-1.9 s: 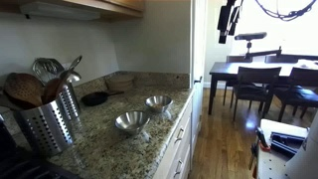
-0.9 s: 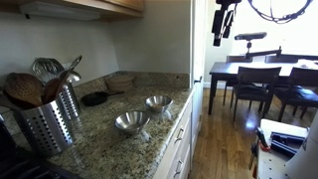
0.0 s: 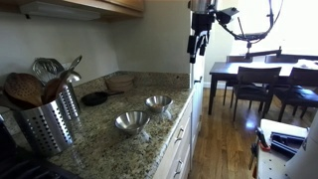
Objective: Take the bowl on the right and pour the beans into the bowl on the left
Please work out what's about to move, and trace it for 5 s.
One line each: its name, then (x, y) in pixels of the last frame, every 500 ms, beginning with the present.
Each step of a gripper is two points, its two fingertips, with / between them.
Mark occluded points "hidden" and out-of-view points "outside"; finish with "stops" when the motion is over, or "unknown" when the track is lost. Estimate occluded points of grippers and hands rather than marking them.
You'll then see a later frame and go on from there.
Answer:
black robot gripper: (192, 63)/(202, 55) (183, 72)/(193, 65) (177, 78)/(187, 73) (176, 80)/(186, 75) (175, 84)/(186, 80) (173, 88)/(185, 85) (170, 93)/(182, 90) (167, 96)/(179, 93) (164, 99)/(175, 95) (162, 101)/(172, 97) (165, 103)/(168, 101)

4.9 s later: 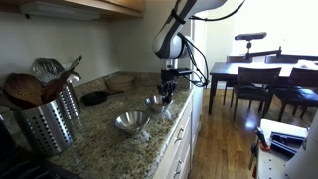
stainless steel bowl: (158, 104) (158, 103) (158, 100) (157, 97) (157, 93) (154, 95) (152, 94) (150, 92) (149, 93) (147, 91) (144, 91)
pile of tan beans: (158, 106) (158, 105) (157, 103) (157, 100) (156, 97) (154, 99) (152, 99) (150, 97) (149, 98) (148, 96) (145, 96)
black robot gripper: (165, 103)/(168, 101) (165, 102)/(168, 100) (164, 98)/(166, 97) (163, 94)/(165, 93) (161, 90)/(163, 89) (158, 91)/(160, 90) (155, 89)/(157, 88) (152, 87)/(154, 86) (150, 87)/(152, 86) (148, 84)/(150, 83) (144, 83)/(146, 82)

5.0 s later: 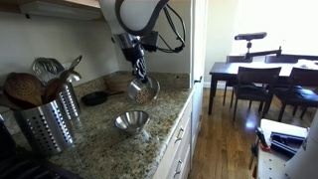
stainless steel bowl: (144, 91) (141, 96) (139, 100) (135, 99) (131, 97) (132, 97) (134, 96) stops
pile of tan beans: (145, 96) (143, 102) (140, 105) (136, 104) (132, 103) (133, 104) (135, 103) (137, 102) (138, 102) (138, 103) (138, 105)
black robot gripper: (144, 83)/(146, 82) (141, 88)/(143, 87) (137, 91)/(139, 89) (133, 89)/(135, 88) (129, 87)/(131, 86) (130, 87)/(132, 86) (132, 86)/(134, 85) (133, 85)/(135, 84) (134, 85)/(136, 84) (134, 87)/(136, 86) (133, 88)/(135, 87)

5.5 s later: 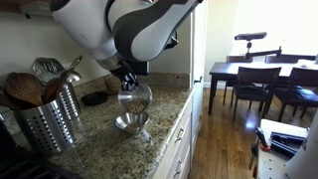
pile of tan beans: (137, 106) (136, 106) (136, 106) (135, 107) (134, 108) (132, 110) (132, 114) (133, 122) stops
black robot gripper: (131, 88)/(133, 88) (130, 89)/(132, 88) (130, 89)/(132, 88) (129, 89)/(131, 88) (127, 89)/(129, 88) stops

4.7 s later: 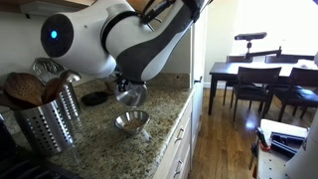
stainless steel bowl: (131, 92) (133, 96) (132, 100) (132, 103) (132, 105) (135, 104) (151, 79) (166, 55) (163, 60) (164, 63) (166, 67)
black robot gripper: (125, 88)/(127, 87) (127, 91)/(129, 90) (127, 94)/(128, 93) (127, 95)/(129, 94) (130, 96)/(132, 95) (136, 93)/(138, 92) (154, 70)/(156, 69) (171, 49)/(173, 48) (170, 54)/(172, 53) (171, 59)/(173, 58) (173, 63)/(175, 62)

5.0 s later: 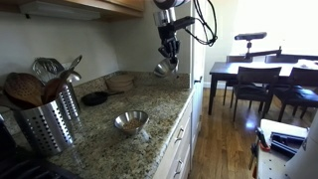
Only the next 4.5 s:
stainless steel bowl: (166, 67) (165, 71) (163, 77) (162, 83) (160, 88) (158, 93) (156, 98) (156, 99) (156, 101) (156, 101)
black robot gripper: (173, 63)/(175, 62) (171, 67)/(173, 66) (169, 73)/(171, 72) (168, 79)/(170, 78) (166, 84)/(168, 83) (165, 89)/(167, 88) (163, 93)/(165, 92) (160, 96)/(165, 92) (155, 96)/(166, 91) (153, 95)/(166, 89)

